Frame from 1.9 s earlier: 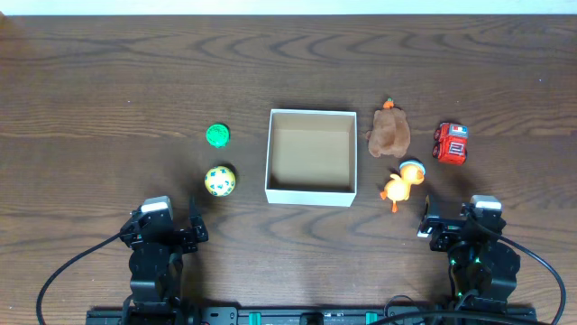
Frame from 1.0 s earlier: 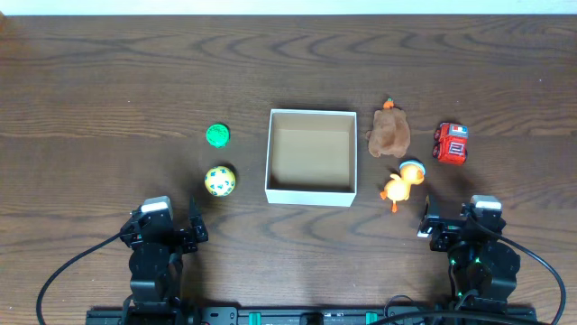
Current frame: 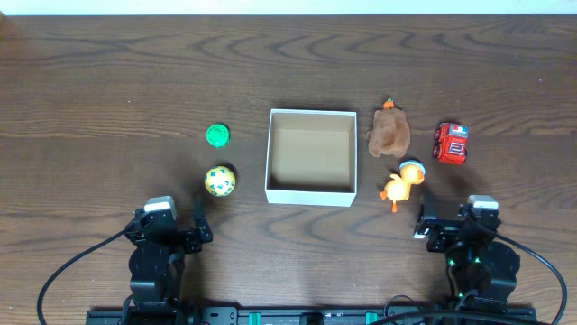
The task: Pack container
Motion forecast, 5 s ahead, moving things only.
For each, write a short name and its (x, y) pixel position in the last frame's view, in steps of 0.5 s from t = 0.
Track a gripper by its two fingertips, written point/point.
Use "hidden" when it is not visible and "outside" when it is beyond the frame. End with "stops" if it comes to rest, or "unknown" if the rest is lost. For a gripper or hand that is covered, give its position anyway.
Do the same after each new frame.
brown capybara plush: (389, 131) (389, 131) (389, 131) (389, 131) (389, 131) (391, 129) (394, 127) (336, 95) (299, 137) (294, 153) (294, 154)
left gripper: (146, 204)/(197, 197) (129, 187)/(191, 178) (127, 168)/(182, 159) (126, 164)/(177, 157) stops
right gripper: (426, 195)/(477, 200) (430, 179)/(486, 184) (422, 134)/(475, 138) (397, 120)/(442, 124) (378, 127)/(416, 130) (379, 127)/(410, 131) (385, 124)/(407, 127) (335, 106)/(358, 100) (290, 144)/(312, 136) (279, 152)/(313, 145) (375, 131)/(415, 140)

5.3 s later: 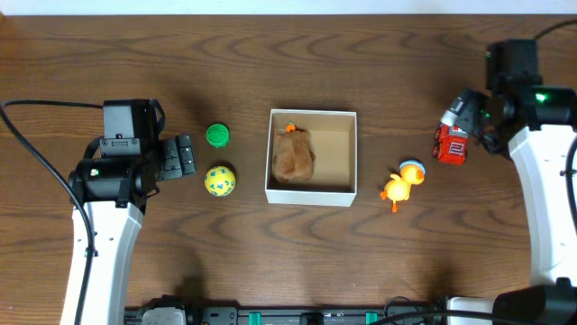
red toy fire truck: (451, 144) (451, 144) (451, 144) (451, 144) (451, 144) (452, 144) (430, 123) (380, 116) (330, 137) (331, 150) (332, 151)
right gripper: (448, 116)/(490, 136) (435, 144)/(471, 161) (431, 144)/(467, 162) (439, 129)/(475, 144) (437, 138)/(469, 149) (438, 140)/(468, 149) (417, 124)/(447, 129) (368, 122)/(397, 122) (313, 142)/(347, 139) (307, 145)/(350, 143) (371, 132)/(417, 140)

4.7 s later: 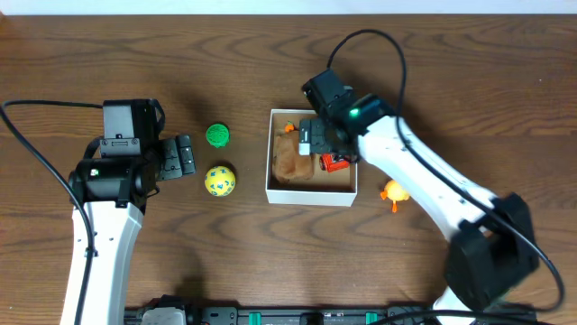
yellow duck with blue cap: (403, 183) (403, 183) (403, 183) (397, 164) (391, 145) (374, 146) (351, 162) (327, 177) stops
left gripper: (126, 167)/(177, 160) (126, 167)/(177, 160) (126, 167)/(177, 160) (126, 167)/(177, 160) (126, 167)/(177, 160) (126, 167)/(177, 160) (126, 167)/(177, 160) (126, 167)/(177, 160) (128, 165)/(181, 156) (144, 167)/(195, 157) (180, 174)/(222, 171)
right gripper: (307, 142)/(352, 140) (414, 125)/(461, 141) (391, 171)/(424, 188) (386, 157)/(414, 170) (381, 144)/(403, 152) (367, 144)/(393, 148) (349, 155)/(383, 153) (330, 165)/(373, 157) (433, 142)/(476, 164) (458, 140)/(495, 172) (457, 140)/(494, 172)

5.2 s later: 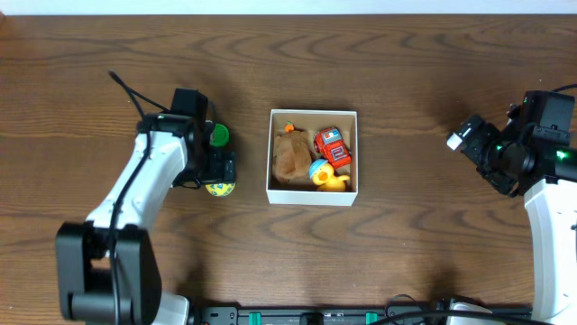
yellow ball with blue marks: (220, 181) (217, 181) (214, 176) (225, 135) (302, 120) hidden (310, 128) (310, 130) stops
left gripper: (192, 176)/(232, 175) (195, 178)/(230, 178) (198, 174)/(228, 174) (207, 135)/(240, 136) (285, 119)/(314, 130) (273, 123)/(315, 135) (274, 127)/(300, 132) (298, 135)/(306, 138) (297, 132)/(305, 135) (300, 135)/(308, 139) (297, 136)/(305, 140)

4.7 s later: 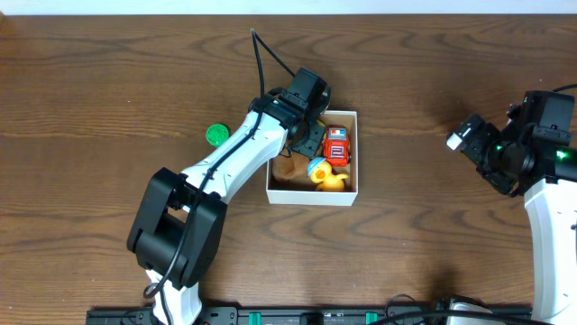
green ridged round toy: (217, 135) hidden hidden (218, 136) (220, 136) (219, 134) (217, 132) hidden hidden (342, 172) (342, 172)
left gripper: (305, 143)/(312, 146) (290, 131)/(299, 134) (234, 126)/(258, 129) (199, 129)/(231, 131) (208, 136)/(233, 138) (208, 133)/(231, 135) (235, 134)/(258, 138) (303, 146)/(324, 158) (321, 159)/(340, 170) (288, 148)/(319, 158) (210, 120)/(261, 124)

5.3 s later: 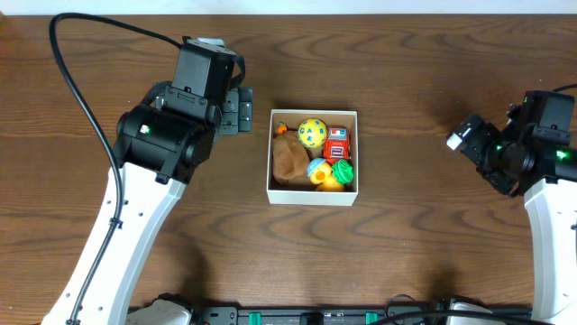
left gripper: (192, 117)/(243, 120) (140, 124)/(199, 118) (123, 160)/(184, 151) (136, 187)/(192, 179) (147, 203)/(200, 197) stops
right gripper: (457, 140)/(494, 172) (457, 140)/(494, 172) (457, 140)/(494, 172) (457, 140)/(494, 172) (457, 140)/(494, 172) (457, 140)/(494, 172) (457, 140)/(494, 172) (453, 145)/(493, 173) (430, 166)/(484, 170) (415, 195)/(468, 190) (412, 201)/(463, 197)

